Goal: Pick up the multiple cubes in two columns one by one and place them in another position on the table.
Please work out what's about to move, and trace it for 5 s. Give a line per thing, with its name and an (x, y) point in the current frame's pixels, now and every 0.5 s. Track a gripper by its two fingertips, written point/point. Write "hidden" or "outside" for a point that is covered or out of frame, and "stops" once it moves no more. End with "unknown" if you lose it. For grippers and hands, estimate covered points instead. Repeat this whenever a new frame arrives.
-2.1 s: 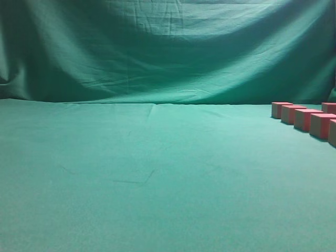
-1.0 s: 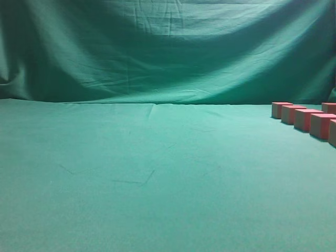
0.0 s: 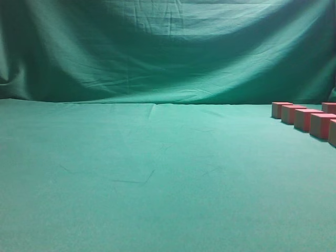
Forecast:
black robot gripper: outside outside outside outside outside outside (323, 100)/(335, 99) (316, 125)/(335, 123) (318, 137)/(335, 134) (334, 141)/(335, 139) (289, 129)/(294, 126)

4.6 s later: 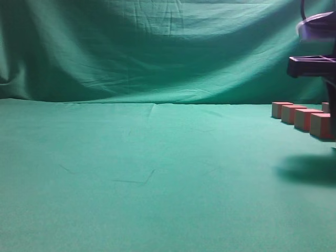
pale pink cube: hidden hidden hidden (199, 98) (210, 108) (206, 119) stops
black robot gripper: (335, 142)/(335, 139) (282, 127)/(289, 124) (229, 112)/(241, 110) (189, 102)/(206, 100) (200, 112)/(217, 110) (197, 122)/(214, 120) (195, 122)/(213, 119) (194, 123)/(214, 120) (185, 121)/(221, 117) (181, 82)/(216, 82) outside

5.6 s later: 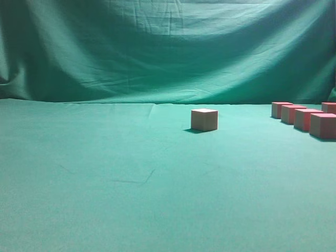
pink cube: hidden hidden hidden hidden hidden (327, 87) (253, 47) (185, 43) (159, 82) (162, 100) (168, 108)
black robot gripper: outside outside outside outside outside (314, 92)/(335, 88) (241, 52)/(261, 47) (175, 48)/(192, 43) (151, 88)/(163, 84) (156, 106)/(167, 102) (162, 114)/(172, 110)

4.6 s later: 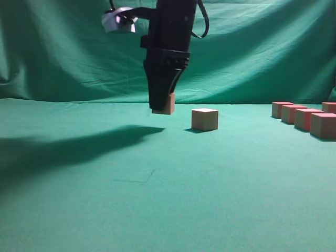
pink cube: (163, 104) (169, 109) (175, 113) (174, 117) stops
black robot gripper: (157, 110)/(167, 106) (163, 115)/(173, 111) (169, 120)/(178, 115) (168, 124)/(178, 119) (169, 124)/(178, 120) (169, 124)/(179, 120) (168, 126)/(179, 120) (164, 117)/(179, 108) (151, 24)/(178, 24) outside outside

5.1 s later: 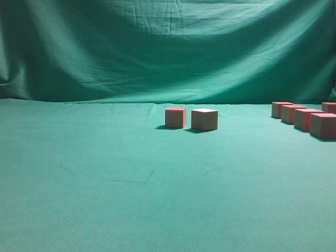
pink cube: (324, 126) (324, 126) (324, 126) (322, 126) (265, 90) (176, 34) (142, 34) (139, 65) (136, 97) (137, 109) (139, 113)
black robot gripper: outside (331, 72)/(335, 71) (300, 114)/(335, 113) (303, 129)/(334, 126) (248, 95)/(275, 92) (159, 39)/(186, 35) (126, 39)/(151, 35) (125, 71)/(149, 68) (124, 104)/(146, 100) (125, 116)/(147, 113) (127, 120)/(148, 117)

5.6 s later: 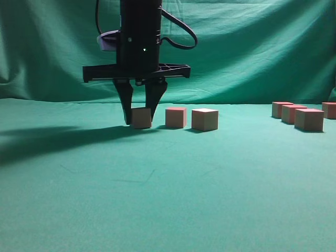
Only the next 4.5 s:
black robot gripper: (129, 124)/(150, 122) (123, 113)/(148, 110) (118, 102)/(147, 99) (113, 90)/(145, 88) outside outside outside outside outside outside

